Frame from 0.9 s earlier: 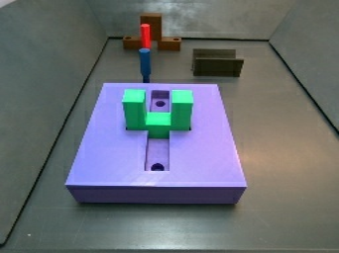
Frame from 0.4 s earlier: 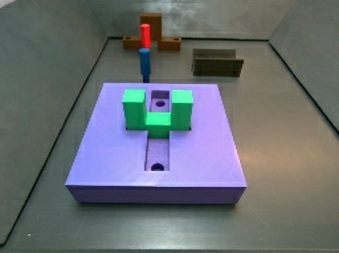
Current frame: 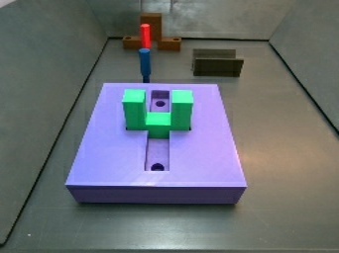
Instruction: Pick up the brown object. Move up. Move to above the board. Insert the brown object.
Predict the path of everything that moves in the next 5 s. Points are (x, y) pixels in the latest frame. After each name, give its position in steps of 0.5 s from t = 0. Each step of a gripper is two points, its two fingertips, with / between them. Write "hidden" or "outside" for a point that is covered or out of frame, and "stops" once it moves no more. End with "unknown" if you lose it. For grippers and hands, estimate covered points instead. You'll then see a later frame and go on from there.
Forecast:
brown T-shaped block with holes: (152, 35) (152, 35) (151, 34) (151, 34) (149, 33) (148, 32) (148, 28) hidden hidden hidden hidden
gripper: (170, 10)/(141, 9) (162, 12)/(133, 10) (161, 19)/(134, 17) (156, 25)/(139, 23) (155, 22)/(143, 21) (153, 23)/(141, 22) (154, 19)/(142, 18) outside outside outside outside

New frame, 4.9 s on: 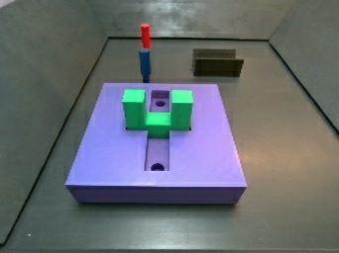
brown T-shaped block with holes: hidden hidden hidden hidden (169, 16) (168, 42) (169, 56) (175, 74) (165, 81) (159, 86) (158, 92)
gripper: outside outside outside outside outside (172, 13)/(157, 3) (170, 23)/(163, 12) (182, 54)/(182, 40) (162, 56)/(169, 40) (166, 60)/(169, 46) (157, 66)/(159, 51)

